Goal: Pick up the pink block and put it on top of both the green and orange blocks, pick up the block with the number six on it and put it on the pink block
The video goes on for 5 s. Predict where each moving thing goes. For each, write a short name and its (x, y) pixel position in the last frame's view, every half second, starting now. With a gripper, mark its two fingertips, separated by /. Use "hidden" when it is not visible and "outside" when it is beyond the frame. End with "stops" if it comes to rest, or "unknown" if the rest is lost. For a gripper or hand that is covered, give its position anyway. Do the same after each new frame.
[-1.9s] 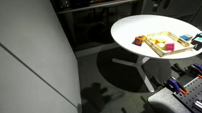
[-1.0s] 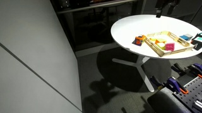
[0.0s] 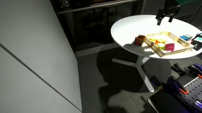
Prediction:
gripper: (170, 22)/(159, 25) (170, 23)/(159, 26) (174, 27)/(163, 29) (174, 32)/(163, 34) (177, 38)/(166, 41) (181, 40)/(171, 44) (180, 39)/(170, 44) (178, 41)/(168, 45) (177, 43)/(167, 46) (175, 45)/(168, 47) (174, 44)/(168, 46)

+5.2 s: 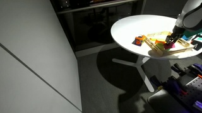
pink block: (169, 45) (171, 41) (173, 38) (173, 37) (171, 38) (170, 38) (169, 37) (168, 38) stops
gripper: (173, 43)/(167, 45) (175, 40)/(169, 42) (179, 35)/(172, 37) (178, 35)/(171, 36) (176, 36)/(170, 37) (175, 36)/(168, 38) (174, 35)/(167, 37) (174, 34)/(164, 36) (173, 34)/(163, 36) (175, 34)/(164, 36) (178, 34)/(167, 36)

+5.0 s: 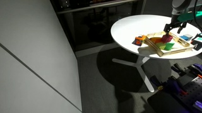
gripper: (178, 34)/(167, 36) (187, 36)/(175, 37) (194, 38)/(181, 39) (194, 38)/(181, 38) (185, 35)/(173, 36) (174, 31)/(163, 33) (162, 30)/(154, 33) (153, 31)/(148, 35) (152, 31)/(147, 35) (151, 32)/(145, 36) (149, 32)/(143, 36)

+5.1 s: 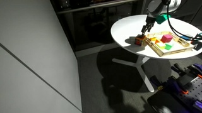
multicoloured number block: (140, 40) (140, 40) (140, 40) (140, 40) (141, 40) (141, 40) (141, 39) (146, 36) (151, 32) (160, 30) (168, 30)
gripper: (148, 32)/(143, 36) (144, 33)/(139, 36) (142, 34)/(137, 37) (142, 35)/(137, 38) (142, 37)/(138, 39) (142, 38)/(140, 39) (142, 37)/(140, 38) (143, 32)/(142, 33) (151, 29)/(149, 30) (161, 27)/(159, 28) (170, 27)/(168, 28)

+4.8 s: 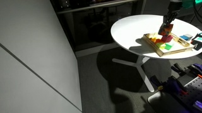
multicoloured number block: (166, 30) (171, 31) (174, 30) (173, 31) (172, 31) stops
gripper: (167, 27)/(165, 28) (173, 28)/(170, 29) (175, 28)/(173, 28) (174, 28)/(171, 29) (172, 30)/(170, 30) (175, 29)/(168, 30) (176, 28)/(168, 29) (177, 27)/(168, 28) (179, 26)/(171, 27) (181, 26)/(173, 27) (183, 25)/(173, 26)

